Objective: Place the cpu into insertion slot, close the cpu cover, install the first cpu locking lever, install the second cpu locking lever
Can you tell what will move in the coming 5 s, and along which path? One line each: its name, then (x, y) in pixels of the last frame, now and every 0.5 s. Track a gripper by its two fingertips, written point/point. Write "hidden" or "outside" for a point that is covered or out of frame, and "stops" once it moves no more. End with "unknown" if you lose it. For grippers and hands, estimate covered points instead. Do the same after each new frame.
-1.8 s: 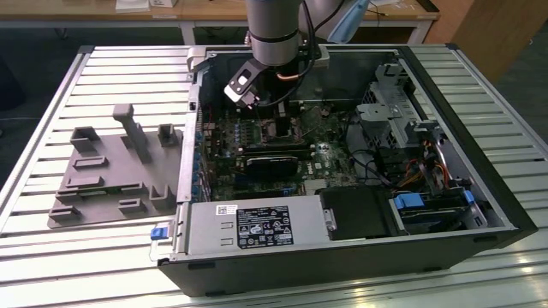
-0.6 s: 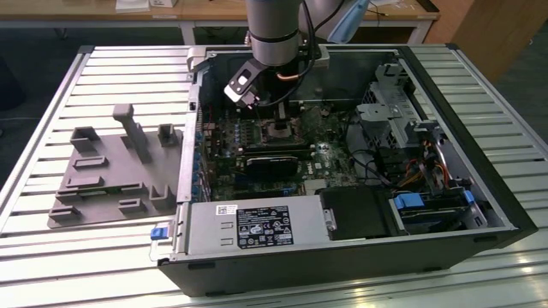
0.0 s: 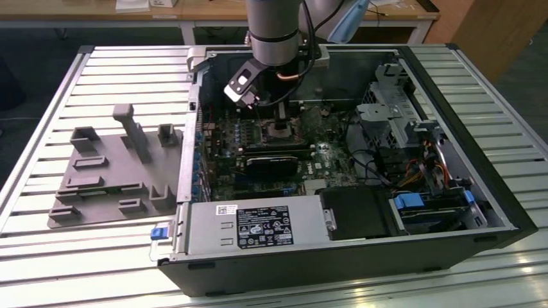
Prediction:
gripper: (281, 131)/(281, 131) (281, 127)/(281, 127) (282, 123)/(282, 123) (282, 119)/(282, 119) (282, 119)/(282, 119) (282, 119)/(282, 119) (282, 119)/(282, 119) (283, 117)/(283, 117) (283, 115)/(283, 115) (288, 115)/(288, 115) (295, 114)/(295, 114)

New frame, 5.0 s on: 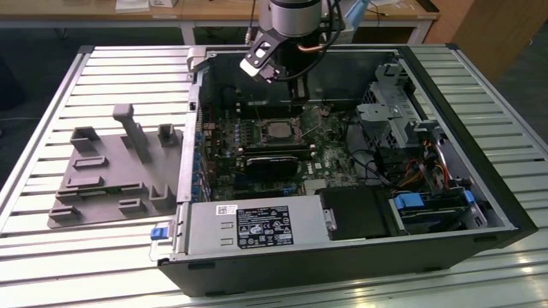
gripper: (295, 114)/(295, 114) (303, 114)/(303, 114) (311, 114)/(311, 114) (319, 113)/(319, 113) (326, 113)/(326, 113) (330, 114)/(330, 114) (329, 117)/(329, 117) (327, 119)/(327, 119) (327, 121)/(327, 121) (326, 121)/(326, 121) (320, 121)/(320, 121)

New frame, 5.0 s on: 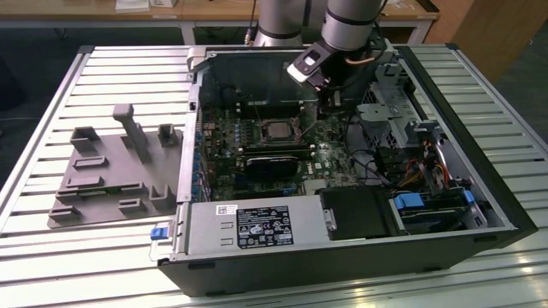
metal CPU cover frame: (307, 120) (306, 119) (303, 118) (301, 117) (296, 120) (291, 123) (286, 126) (281, 129) stops
gripper: (320, 121)/(320, 121) (314, 122)/(314, 122) (313, 122)/(313, 122) (311, 122)/(311, 122) (305, 122)/(305, 122) (299, 123)/(299, 123) (295, 123)/(295, 123) (295, 123)/(295, 123) (289, 124)/(289, 124) (286, 126)/(286, 126) (285, 127)/(285, 126)

